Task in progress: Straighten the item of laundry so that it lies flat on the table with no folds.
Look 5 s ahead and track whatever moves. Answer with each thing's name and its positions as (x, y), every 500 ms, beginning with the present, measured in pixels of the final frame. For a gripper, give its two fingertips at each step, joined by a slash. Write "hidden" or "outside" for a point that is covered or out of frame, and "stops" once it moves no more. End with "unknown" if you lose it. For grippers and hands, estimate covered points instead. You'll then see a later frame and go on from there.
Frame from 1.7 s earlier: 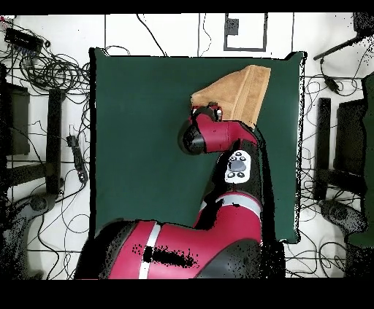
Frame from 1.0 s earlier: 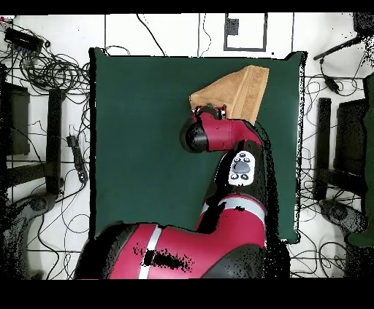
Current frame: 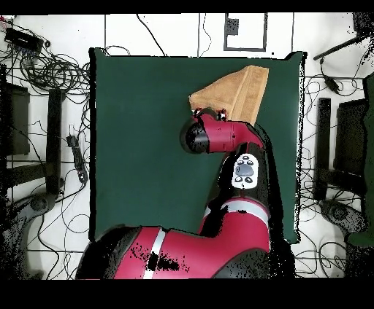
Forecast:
gripper: (211, 108)/(222, 110) (205, 115)/(216, 117) (200, 126)/(211, 129) (201, 132)/(211, 136) (212, 136)/(221, 141) (213, 137)/(223, 142) (213, 137)/(222, 142) (209, 136)/(219, 141) (211, 132)/(221, 136) (215, 129)/(225, 132) (218, 129)/(225, 131)

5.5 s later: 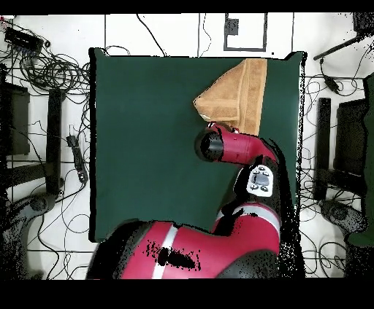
tan towel: (237, 100) (237, 102) (235, 109) (234, 117) (233, 124) (231, 128) (231, 133) (232, 141) (232, 144) (232, 147) (231, 148)
gripper: (229, 126)/(229, 127) (229, 129)/(229, 129) (225, 137)/(225, 137) (223, 145)/(223, 145) (218, 152)/(219, 152) (218, 155)/(218, 155) (224, 163)/(224, 163) (228, 171)/(228, 171) (227, 173)/(227, 173) (224, 176)/(224, 176) (222, 176)/(222, 176)

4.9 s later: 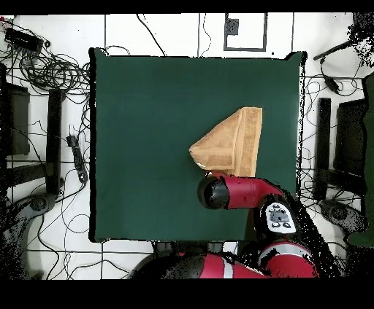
gripper: (222, 176)/(222, 176) (217, 175)/(227, 177) (217, 175)/(228, 177) (213, 174)/(224, 176) (210, 174)/(221, 177) (208, 169)/(219, 172) (199, 166)/(210, 170) (194, 171)/(204, 176) (193, 172)/(203, 176) (189, 173)/(199, 177) (198, 169)/(208, 174)

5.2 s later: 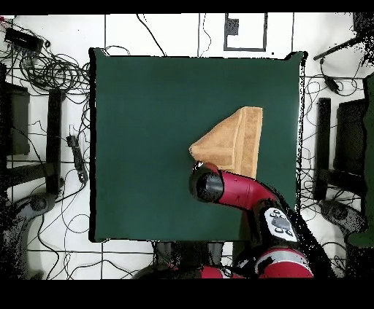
tan towel: (231, 147) (239, 142) (244, 139) stops
gripper: (204, 166)/(214, 170) (213, 158)/(223, 163) (218, 156)/(228, 161) (219, 155)/(228, 161) (214, 154)/(223, 160) (209, 152)/(218, 158) (209, 151)/(218, 157) (208, 148)/(218, 153) (212, 145)/(222, 150) (221, 142)/(231, 147) (227, 142)/(238, 146)

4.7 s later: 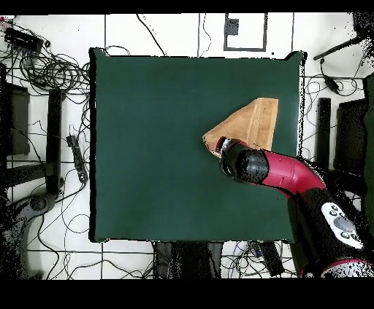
gripper: (224, 141)/(234, 146) (228, 143)/(238, 148) (228, 151)/(238, 155) (231, 154)/(241, 158) (235, 158)/(245, 163) stops

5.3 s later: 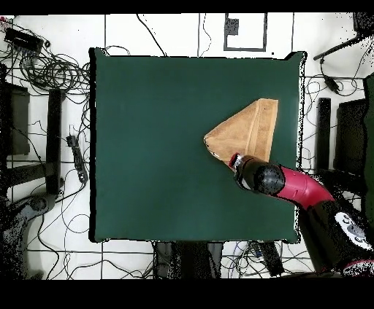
tan towel: (245, 139) (245, 139) (245, 139) (241, 134) (236, 129) (233, 128) (231, 130) (226, 136) (229, 128) (235, 121) (235, 121)
gripper: (234, 158)/(242, 163) (236, 159)/(237, 159) (236, 159)/(236, 159) (234, 158)/(235, 158) (220, 150)/(220, 150) (221, 150)/(221, 150) (220, 153)/(221, 153) (218, 156)/(218, 156) (228, 146)/(229, 147) (233, 141)/(233, 141) (232, 141)/(233, 142)

